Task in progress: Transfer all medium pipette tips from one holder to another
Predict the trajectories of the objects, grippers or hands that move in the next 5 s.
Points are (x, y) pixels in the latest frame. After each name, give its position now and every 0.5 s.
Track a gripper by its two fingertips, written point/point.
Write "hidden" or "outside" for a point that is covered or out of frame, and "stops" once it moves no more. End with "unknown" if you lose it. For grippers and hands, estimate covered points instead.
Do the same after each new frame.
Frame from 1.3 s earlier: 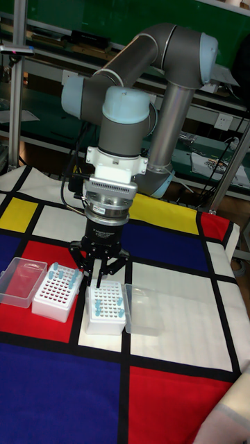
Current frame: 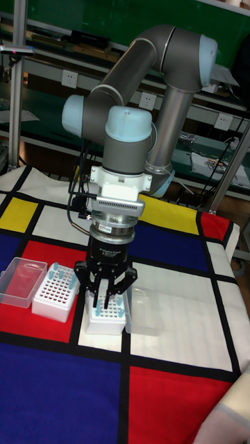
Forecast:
blue pipette tip: (98, 306) (98, 306) (98, 306) (98, 306) (97, 306) (96, 306) (94, 305) (93, 305) (93, 301) (94, 293) (95, 289)
white pipette tip holder with clear hinged lid: (118, 309) (118, 309) (118, 309) (118, 309) (118, 309) (116, 308) (114, 308) (114, 308) (114, 307) (113, 306) (113, 305)
black two-finger gripper: (95, 307)/(106, 308) (93, 310)/(105, 311) (93, 308)/(104, 309) (93, 305)/(104, 306) (93, 303)/(103, 304) (92, 302)/(100, 303) (91, 301)/(98, 303) (90, 301)/(97, 302) (91, 296)/(97, 297) (92, 288)/(98, 289) (93, 283)/(99, 284)

